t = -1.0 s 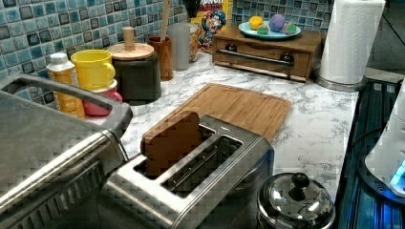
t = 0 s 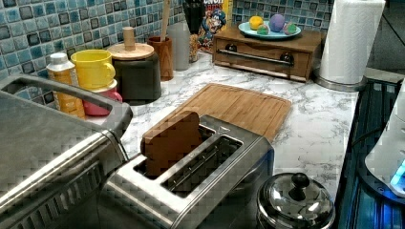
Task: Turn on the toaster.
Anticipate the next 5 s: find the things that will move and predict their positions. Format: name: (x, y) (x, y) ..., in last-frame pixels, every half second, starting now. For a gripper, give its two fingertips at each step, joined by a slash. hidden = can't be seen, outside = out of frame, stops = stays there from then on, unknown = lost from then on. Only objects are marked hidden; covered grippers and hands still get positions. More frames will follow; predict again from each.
brown toast slice: (173, 149) (173, 149) (173, 149) (173, 149) (173, 149) (173, 149) (173, 149) (173, 149) (173, 154) (174, 162) (177, 169)
black robot gripper: (193, 34)/(196, 32) (197, 51)/(201, 50) (206, 72)/(209, 71) (220, 94)/(223, 93) (234, 103)/(237, 102) (252, 115)/(256, 114) (251, 124)/(254, 123) (243, 119)/(246, 117) (249, 140)/(252, 139) (246, 148)/(249, 147) (242, 155)/(246, 154)

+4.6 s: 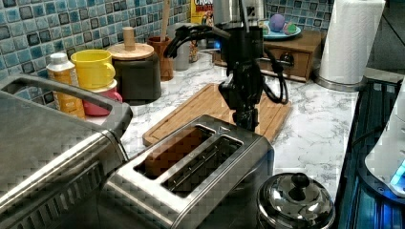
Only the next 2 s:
brown toast slice: (175, 164) (177, 170) (178, 174) stops
black robot gripper: (246, 150)/(249, 149) (242, 156)/(245, 155) (239, 160)/(242, 159) stops

